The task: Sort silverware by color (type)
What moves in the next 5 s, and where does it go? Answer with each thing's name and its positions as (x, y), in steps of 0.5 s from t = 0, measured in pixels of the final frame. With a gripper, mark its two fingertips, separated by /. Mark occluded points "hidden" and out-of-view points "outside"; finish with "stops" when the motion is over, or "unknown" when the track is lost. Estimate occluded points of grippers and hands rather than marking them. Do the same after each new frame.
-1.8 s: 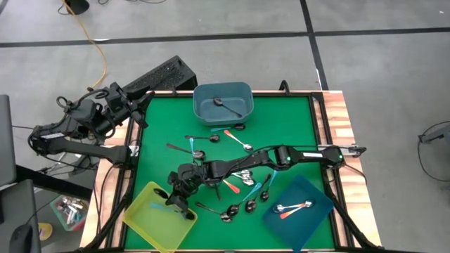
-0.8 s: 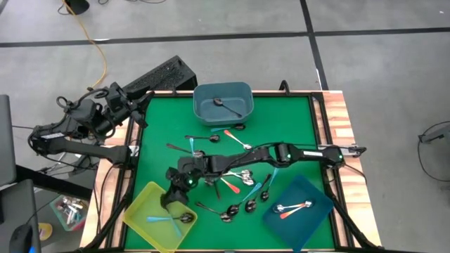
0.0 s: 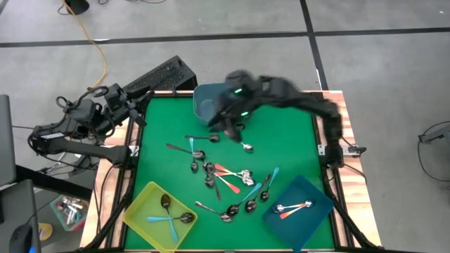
robot's left gripper: (151, 88)/(154, 91) (159, 94)/(161, 99) (174, 101)/(176, 106) (164, 95)/(166, 99) (176, 101)/(179, 105) (196, 116)/(199, 121) (198, 129)/(201, 134) (191, 137)/(192, 143) (189, 148)/(190, 153) stops
robot's right gripper: (210, 130)/(209, 124) (269, 101)/(269, 93) (300, 105)/(299, 97) (295, 116)/(295, 109) (283, 126)/(282, 119) (281, 131)/(280, 125) (275, 133)/(274, 127) (268, 129)/(268, 123) (263, 129)/(263, 124) stops

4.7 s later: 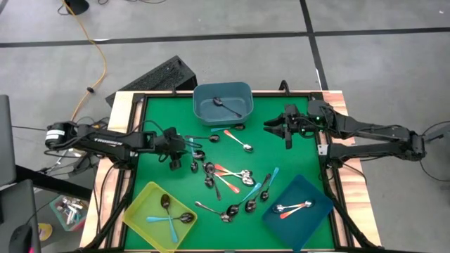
black spoon: (186, 150) (187, 151) (187, 153) (191, 147) (200, 133) (209, 119) (214, 109) (214, 105) stops
blue-handled spoon: (193, 155) (193, 155) (193, 155) (194, 154) (197, 150) (200, 146) stops
robot's left gripper: (186, 147)/(187, 152) (188, 150)/(188, 155) (188, 155)/(188, 156) (191, 159)/(191, 159) (206, 150)/(206, 150) (219, 129)/(219, 129) (216, 102)/(216, 102) stops
robot's right gripper: (263, 129)/(263, 124) (263, 129)/(263, 124) (263, 129)/(263, 124) (263, 129)/(263, 124) (263, 128)/(263, 124) (262, 124)/(262, 119) (243, 117)/(244, 111) (219, 119)/(219, 109) (212, 116)/(211, 106) (212, 114)/(211, 106) (212, 110)/(212, 106)

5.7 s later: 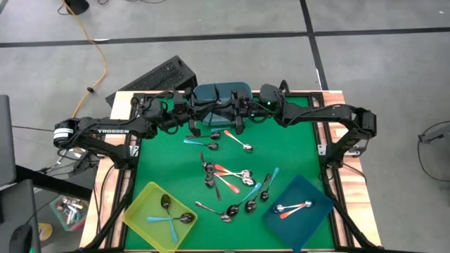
black spoon: (214, 105) (219, 94) (224, 83) (222, 83) (219, 91) (219, 102) (223, 111) (224, 111) (226, 112) stops
robot's left gripper: (217, 103)/(217, 104) (216, 100)/(217, 104) (205, 97)/(206, 99) (201, 98)/(202, 101) (201, 100)/(202, 103) stops
robot's right gripper: (212, 110)/(212, 109) (217, 99)/(217, 99) (221, 87)/(221, 86) (224, 85)/(224, 84) (220, 95)/(220, 95) (221, 104)/(221, 103) (227, 114)/(227, 114) stops

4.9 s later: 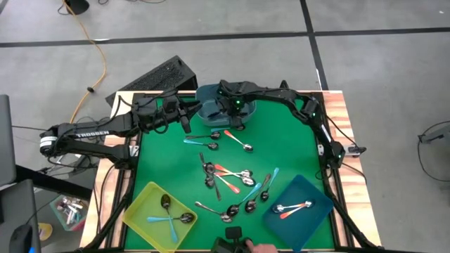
robot's left gripper: (200, 102)/(202, 105) (200, 102)/(202, 105) (200, 103)/(202, 106) (206, 117)/(208, 120) (212, 119)/(214, 122) (213, 120)/(215, 122) (216, 124)/(217, 127) (217, 130)/(218, 133) (217, 131)/(218, 134) stops
robot's right gripper: (229, 115)/(229, 114) (229, 110)/(228, 107) (229, 78)/(229, 74) (245, 78)/(245, 73) (233, 99)/(233, 93) (235, 96)/(237, 90) (261, 99)/(262, 93) (298, 113)/(299, 107) (294, 134)/(295, 129) (279, 148)/(280, 143) (271, 140)/(272, 136)

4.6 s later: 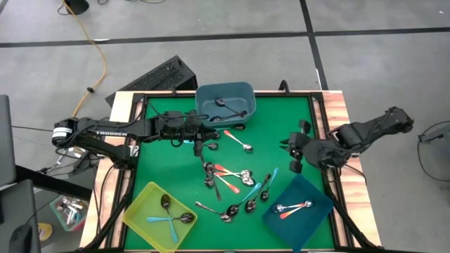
robot's left gripper: (216, 131)/(217, 135) (214, 133)/(215, 136) (213, 134)/(214, 137) (213, 136)/(214, 140) (212, 131)/(213, 135) (207, 123)/(208, 127) (204, 111)/(205, 114) stops
robot's right gripper: (278, 146)/(279, 142) (265, 140)/(267, 135) (244, 143)/(248, 135) (237, 143)/(241, 136) (239, 137)/(243, 130) (242, 133)/(246, 126) (251, 138)/(254, 130) (240, 142)/(243, 134) (236, 141)/(239, 136) (242, 145)/(244, 143) (242, 146)/(242, 146)

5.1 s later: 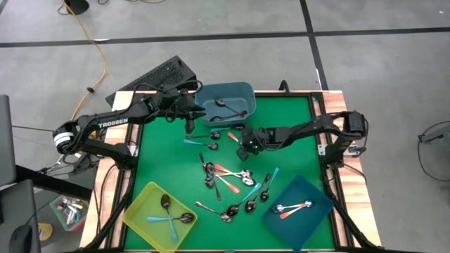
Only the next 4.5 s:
red-handled silver spoon: (242, 143) (244, 141) (247, 140) (250, 141) (251, 143) (250, 143) (248, 143) (248, 143) (251, 144) (262, 148)
robot's right gripper: (241, 144)/(241, 144) (243, 141)/(243, 141) (248, 141)/(248, 141) (254, 142)/(254, 142) (253, 147)/(253, 147) (250, 145)/(250, 145) (250, 145)/(250, 145) (249, 145)/(249, 145) (252, 146)/(252, 146) (265, 149)/(265, 149)

